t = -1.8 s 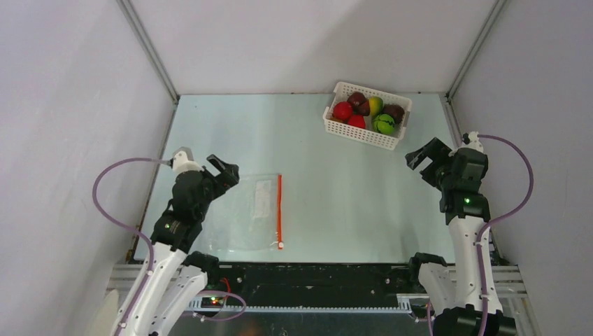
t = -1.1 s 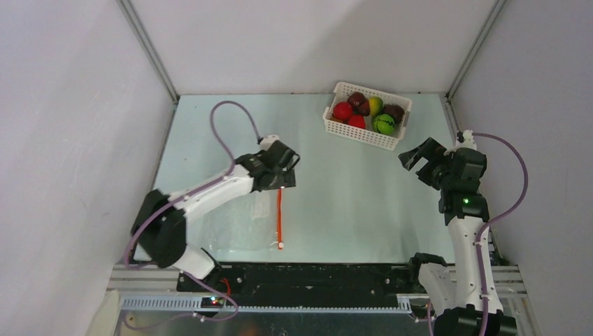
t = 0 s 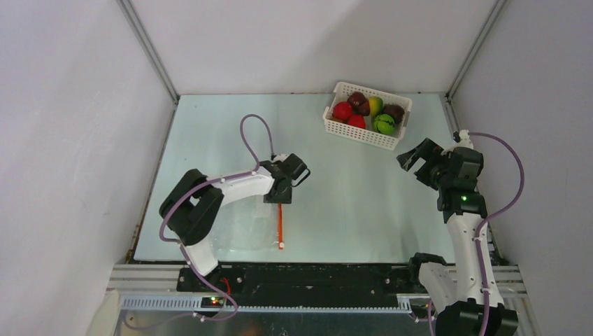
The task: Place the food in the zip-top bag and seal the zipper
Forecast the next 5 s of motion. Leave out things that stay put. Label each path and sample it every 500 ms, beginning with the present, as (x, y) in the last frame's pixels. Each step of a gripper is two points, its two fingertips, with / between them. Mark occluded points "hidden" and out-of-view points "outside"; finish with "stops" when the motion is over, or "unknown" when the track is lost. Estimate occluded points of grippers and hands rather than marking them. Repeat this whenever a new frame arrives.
clear zip-top bag with orange zipper: (244, 213) (246, 212) (266, 193) (278, 196) (291, 202) (293, 202) (299, 203) (296, 200) (299, 192) (301, 191) (301, 184)
left gripper: (289, 202)/(276, 202) (284, 201)/(280, 201) (291, 179)/(289, 182) (302, 183)/(300, 186) (309, 185)/(307, 188) (310, 186)/(308, 189) (311, 186)/(309, 189) (307, 184)/(305, 189) (302, 181)/(299, 189) (306, 185)/(302, 197) (292, 184)/(290, 195)
right gripper: (398, 161)/(416, 176) (398, 161)/(416, 176) (364, 170)/(387, 181) (328, 170)/(342, 182) (309, 171)/(321, 183) (309, 172)/(320, 184) (310, 168)/(316, 184) (315, 177)/(318, 189) (318, 177)/(322, 191) (315, 176)/(320, 191) (321, 172)/(324, 189)

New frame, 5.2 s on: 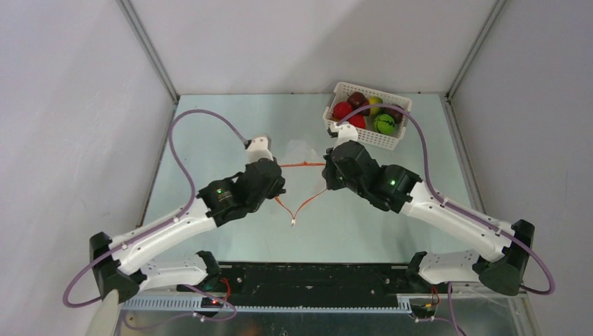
clear zip-top bag with orange zipper: (300, 179) (290, 183) (288, 178) (285, 181) (282, 181) (282, 181) (283, 180) (284, 179) (284, 179) (285, 178) (292, 170)
green toy watermelon: (385, 123) (385, 123) (385, 123) (385, 123) (385, 123) (385, 124) (386, 124) (386, 124) (387, 124) (389, 108) (380, 103)
left gripper: (282, 182)/(281, 191) (264, 185)/(265, 192) (272, 184)/(270, 193) (294, 171)/(287, 183) (296, 163)/(288, 176) (297, 161)/(289, 174) (299, 160)/(291, 173) (300, 159)/(292, 172) (300, 159)/(292, 172) (300, 157)/(293, 169) (304, 148)/(296, 162)
right gripper: (325, 170)/(328, 187) (322, 169)/(327, 184) (314, 172)/(325, 185) (334, 147)/(348, 159) (368, 115)/(385, 122) (375, 117)/(394, 123) (376, 119)/(396, 124) (376, 119)/(396, 125) (378, 117)/(398, 124) (382, 101)/(399, 111) (376, 96)/(390, 107)

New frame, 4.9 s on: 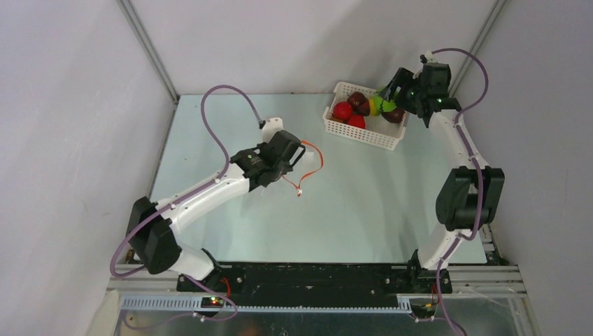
green toy watermelon: (385, 101) (341, 120) (312, 155) (310, 166) (295, 177) (284, 184) (281, 183) (278, 183) stops
left gripper: (304, 149)/(296, 162) (307, 143)/(298, 160) (299, 148)/(295, 164) (293, 158)/(291, 169) (292, 160)/(291, 170) (290, 160)/(289, 171) (286, 158)/(284, 170) (281, 157)/(279, 170) (278, 160)/(276, 172) stops
right gripper: (380, 94)/(396, 105) (341, 113)/(348, 124) (311, 148)/(319, 156) (307, 160)/(318, 167) (309, 157)/(325, 164) (322, 139)/(339, 147) (350, 104)/(363, 113) (346, 99)/(359, 112) (339, 100)/(355, 116) stops

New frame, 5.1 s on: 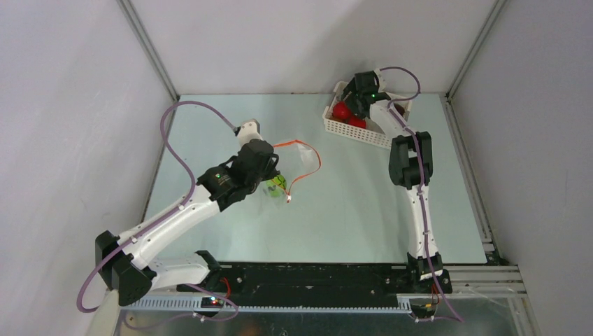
clear zip-top bag with orange zipper: (287, 173) (286, 172) (285, 172) (286, 172) (290, 171) (299, 167) (300, 166) (299, 169) (295, 171) stops
green toy watermelon: (275, 186) (275, 185) (274, 185) (276, 185) (278, 184) (286, 179) (287, 178) (286, 179) (280, 184) (278, 187) (276, 187)
red pomegranate: (342, 110) (342, 112) (342, 114) (346, 112) (359, 107) (354, 115) (317, 145) (310, 162) (296, 172) (293, 173) (291, 172)
left gripper: (277, 161)/(275, 173) (276, 161)/(274, 173) (275, 161)/(273, 173) (276, 160)/(274, 172) (280, 158)/(278, 170) (292, 149)/(290, 163) (294, 149)/(292, 163) (292, 151)/(291, 164) (289, 153)/(288, 165) (286, 155)/(284, 167) (285, 154)/(282, 166)
right gripper: (339, 101)/(352, 115) (341, 102)/(352, 116) (343, 104)/(353, 118) (349, 103)/(358, 116) (361, 98)/(371, 112) (355, 105)/(367, 119) (317, 137)/(331, 148) (311, 152)/(325, 164) (317, 143)/(337, 154) (342, 118)/(362, 129) (347, 103)/(361, 114)

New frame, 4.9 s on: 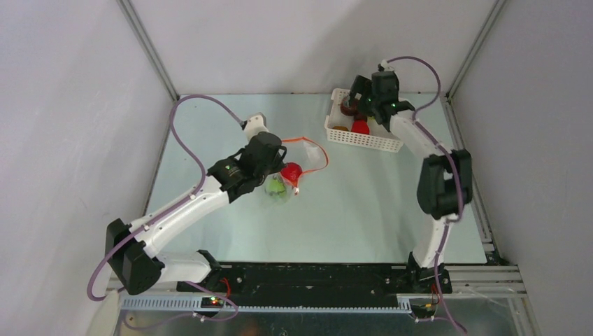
dark red apple: (350, 106) (350, 106) (347, 107) (346, 106) (350, 107) (354, 105) (322, 143) (308, 159) (307, 170) stops
right gripper: (347, 103)/(362, 113) (343, 100)/(358, 115) (339, 99)/(354, 114) (341, 99)/(352, 113) (347, 100)/(357, 114) (351, 98)/(362, 112) (319, 146)/(339, 160) (303, 163)/(323, 176) (305, 159)/(324, 172) (327, 138)/(344, 152) (356, 110)/(369, 121)

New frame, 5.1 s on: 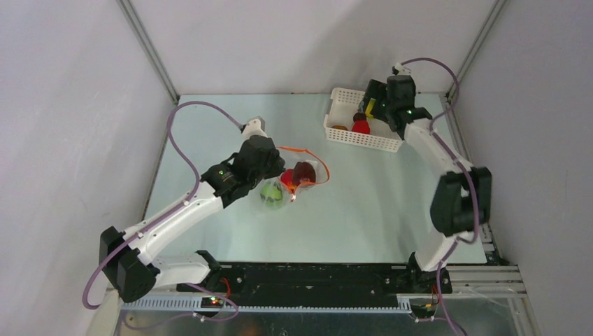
dark red apple: (304, 174) (300, 173) (292, 177) (292, 177) (292, 177) (292, 177) (294, 176) (298, 175) stops
yellow-green mango: (371, 109) (371, 109) hidden hidden hidden (369, 111) (355, 121) (310, 156) (298, 169) (287, 187) (282, 196)
right gripper: (360, 105)/(373, 116) (355, 105)/(372, 110) (356, 107)/(376, 110) (358, 107)/(376, 110) (362, 106)/(377, 109) (362, 105)/(377, 112) (350, 112)/(365, 124) (304, 147)/(322, 156) (292, 156)/(312, 164) (303, 145)/(322, 155) (331, 118)/(351, 130)

